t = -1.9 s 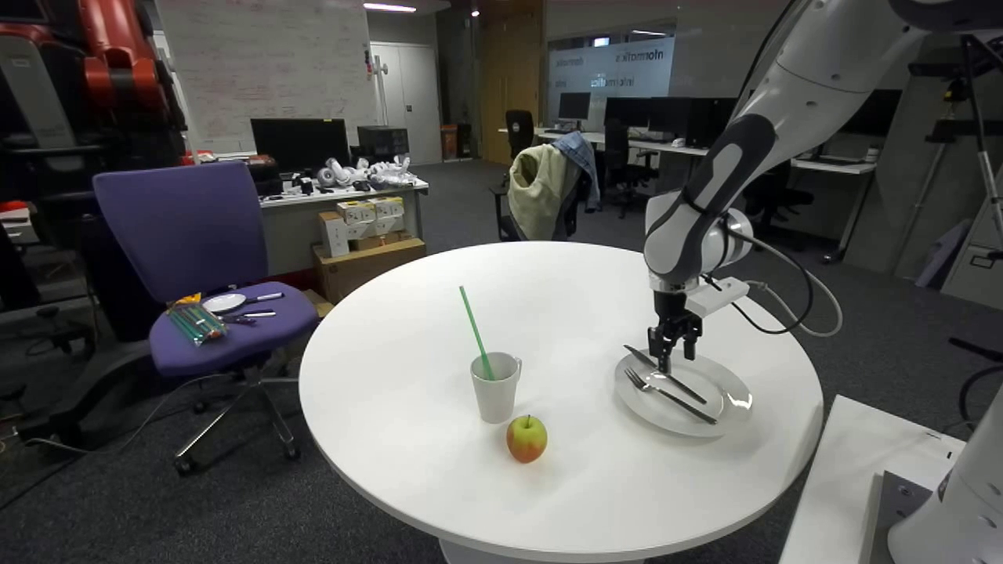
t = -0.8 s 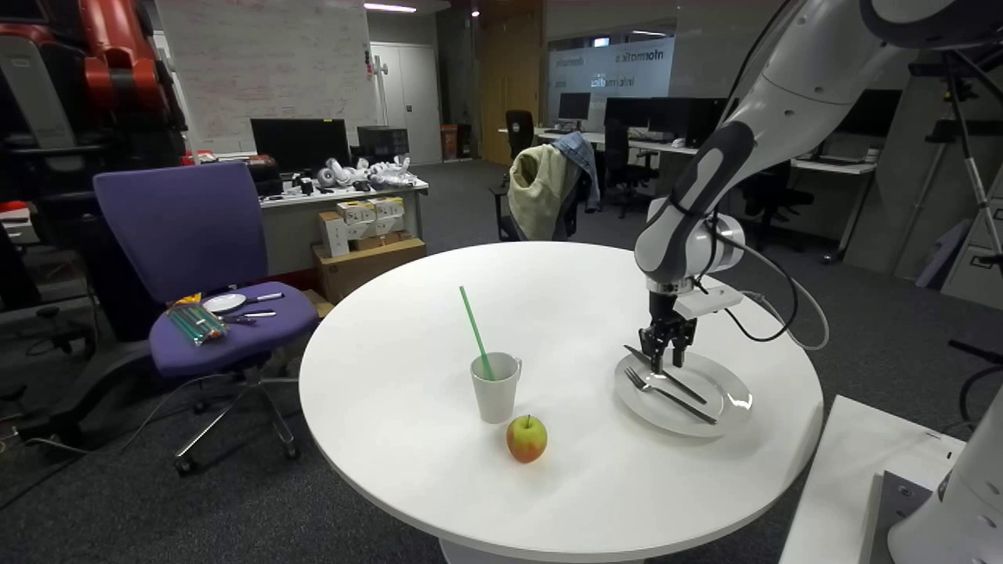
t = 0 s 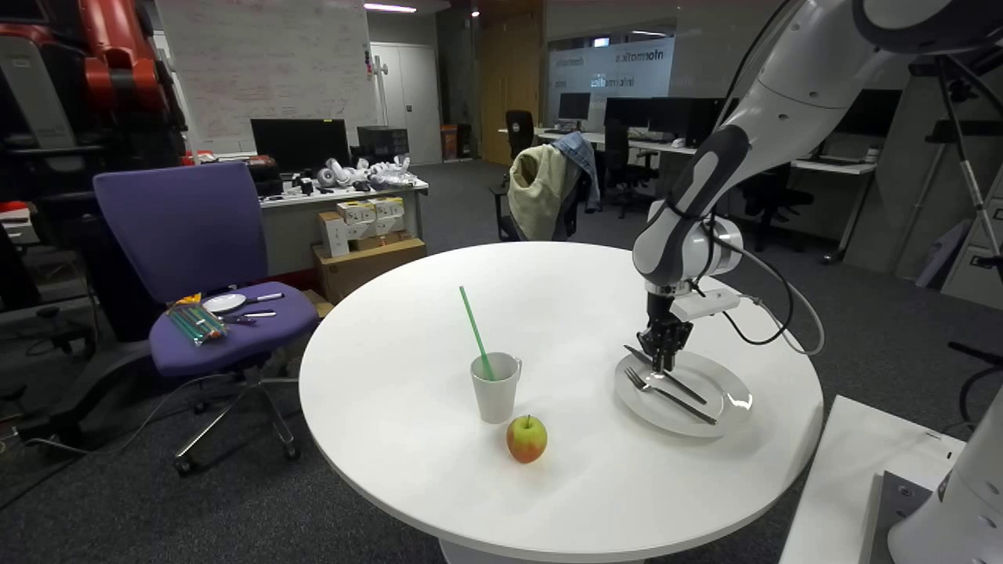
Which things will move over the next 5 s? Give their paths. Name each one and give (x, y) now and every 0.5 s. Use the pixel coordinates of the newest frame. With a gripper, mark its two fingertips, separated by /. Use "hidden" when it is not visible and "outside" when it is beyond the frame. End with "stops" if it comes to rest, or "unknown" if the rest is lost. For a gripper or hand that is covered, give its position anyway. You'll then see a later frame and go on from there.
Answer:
metal table knife: (664, 373) (664, 373) (664, 373) (664, 373) (665, 365) (677, 325) (705, 286) (690, 289) (675, 293) (671, 305) (667, 316)
gripper: (669, 369)/(658, 372) (668, 368)/(657, 372) (672, 366)/(653, 373) (668, 373)/(659, 376) (663, 368)/(659, 369) (681, 326)/(678, 327) (706, 283)/(704, 286) (693, 280)/(690, 282) (678, 295)/(675, 296) (672, 306)/(670, 308) (668, 317)/(666, 318)

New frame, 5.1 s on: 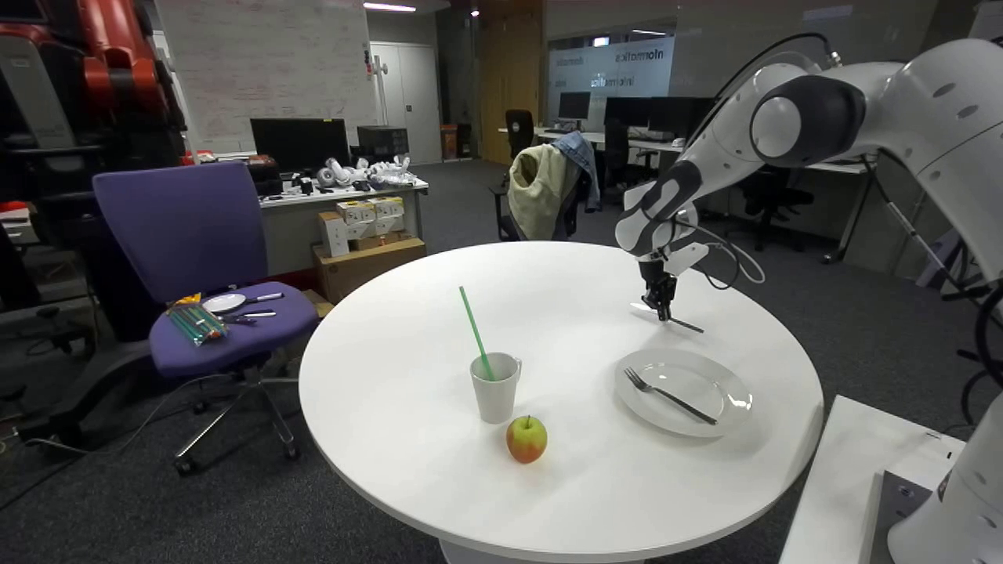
gripper: (668, 318)/(666, 320) (671, 318)/(664, 324) (675, 298)/(658, 312) (696, 285)/(675, 299) (714, 317)/(692, 335) (711, 365)/(691, 391) (702, 383)/(675, 404) (694, 379)/(665, 396) (687, 378)/(658, 395) (679, 386)/(654, 401) (660, 388)/(652, 393)

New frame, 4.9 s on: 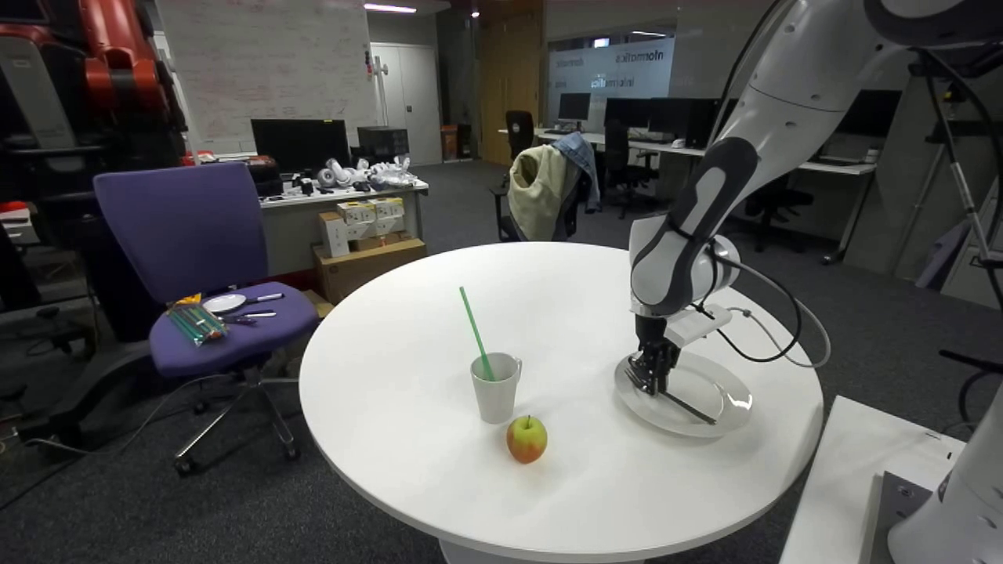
metal fork: (668, 395) (666, 391) (686, 357) (712, 295) (701, 273) (678, 289) (668, 305) (670, 316) (671, 321) stops
gripper: (662, 388)/(652, 394) (656, 388)/(653, 390) (681, 353)/(677, 355) (714, 289)/(711, 290) (690, 272)/(687, 273) (668, 286)/(666, 287) (662, 305)/(660, 307) (665, 318)/(663, 320) (666, 319)/(664, 320) (663, 325)/(661, 327) (663, 321)/(658, 326)

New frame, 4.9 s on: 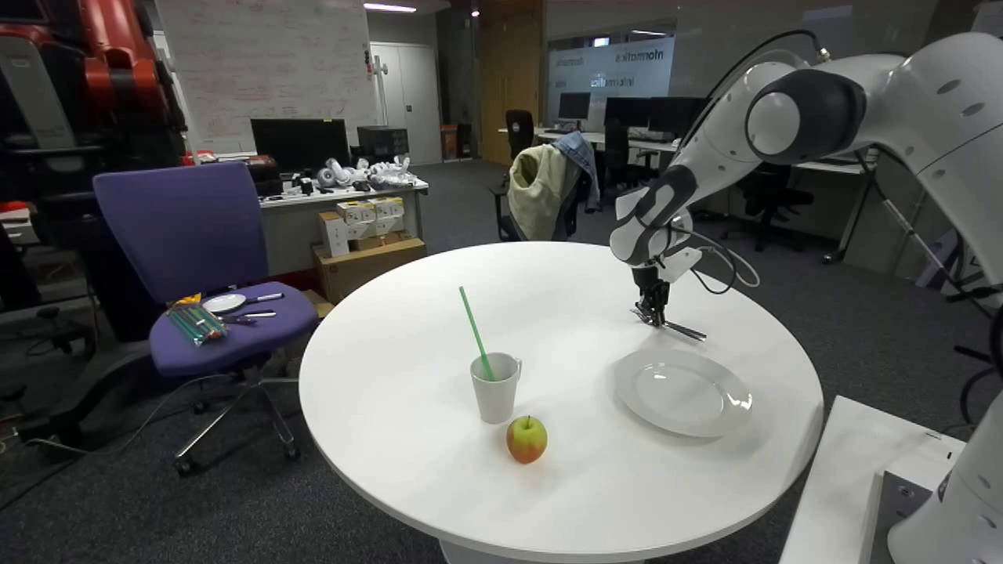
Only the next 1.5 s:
gripper: (662, 322)/(659, 326) (671, 306)/(657, 319) (698, 275)/(676, 287) (723, 292)/(698, 305)

